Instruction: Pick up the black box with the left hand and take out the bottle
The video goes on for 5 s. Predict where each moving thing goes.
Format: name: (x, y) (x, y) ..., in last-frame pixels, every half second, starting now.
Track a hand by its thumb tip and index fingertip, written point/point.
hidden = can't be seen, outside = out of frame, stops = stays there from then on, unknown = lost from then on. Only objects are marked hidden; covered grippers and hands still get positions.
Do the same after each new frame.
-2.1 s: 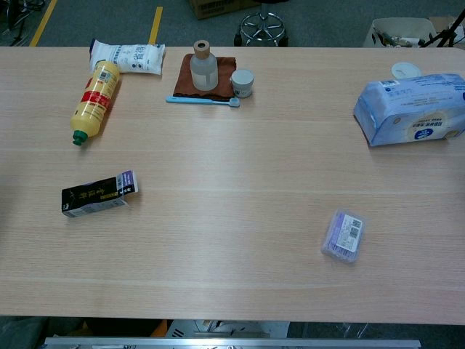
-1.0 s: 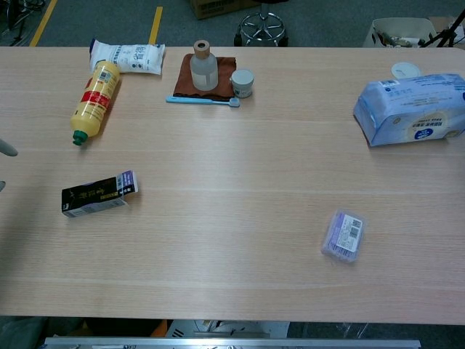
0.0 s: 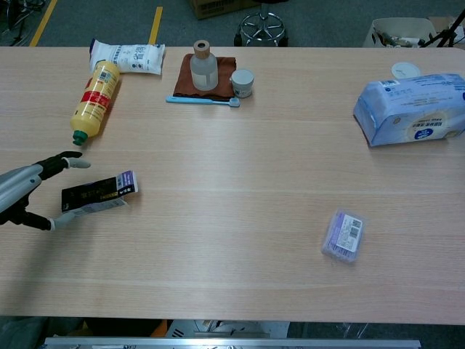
black box with purple end: (99, 194) (99, 194) (99, 194) (99, 194) (98, 194) (98, 195) (96, 195) (91, 191) (68, 170) (44, 122) (36, 121)
left robot hand: (73, 214)/(89, 165) (74, 216)/(88, 162) (71, 215)/(84, 163) (71, 212)/(83, 164) (71, 209)/(86, 171) (76, 210)/(91, 179) (78, 209)/(92, 182) (75, 202)/(89, 177) (49, 177)/(65, 151) (11, 121)/(35, 98) (4, 116)/(31, 95)

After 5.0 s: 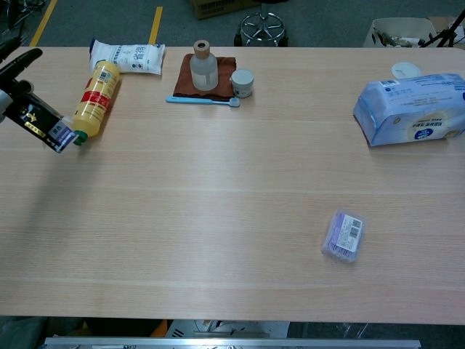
black box with purple end: (36, 121) (31, 104) (28, 95) (28, 94) (28, 92) (27, 97) (35, 139) (49, 192) (56, 207) stops
small dark bottle with red cap: hidden hidden hidden hidden (81, 119) (141, 151) stops
left robot hand: (4, 116)/(31, 95) (1, 97)/(25, 80) (0, 88)/(20, 72) (0, 89)/(19, 72) (0, 89)/(17, 71) (0, 100)/(17, 75) (14, 149)/(27, 119) (31, 202)/(48, 176) (36, 215)/(52, 176) (35, 211)/(48, 153) outside

